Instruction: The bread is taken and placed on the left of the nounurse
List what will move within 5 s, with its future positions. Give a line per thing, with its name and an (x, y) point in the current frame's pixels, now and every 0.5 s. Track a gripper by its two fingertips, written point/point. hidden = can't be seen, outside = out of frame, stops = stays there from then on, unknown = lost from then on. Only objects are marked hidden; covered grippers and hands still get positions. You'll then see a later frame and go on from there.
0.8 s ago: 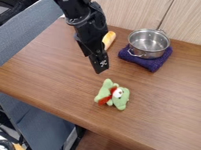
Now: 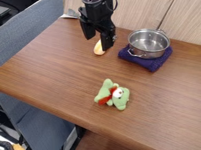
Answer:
toy bread loaf: (105, 43) (105, 43) (105, 43) (105, 43) (104, 43) (86, 37) (68, 30) (52, 61) (49, 75) (50, 80) (50, 80)
black robot gripper: (88, 39)/(105, 50) (85, 38)/(104, 47) (88, 44)/(106, 52) (91, 49)/(108, 56) (92, 51)/(104, 55) (72, 47)/(85, 51) (52, 42)/(66, 47) (34, 72)/(46, 79) (31, 86)/(43, 93) (30, 86)/(45, 95) (31, 81)/(48, 93)

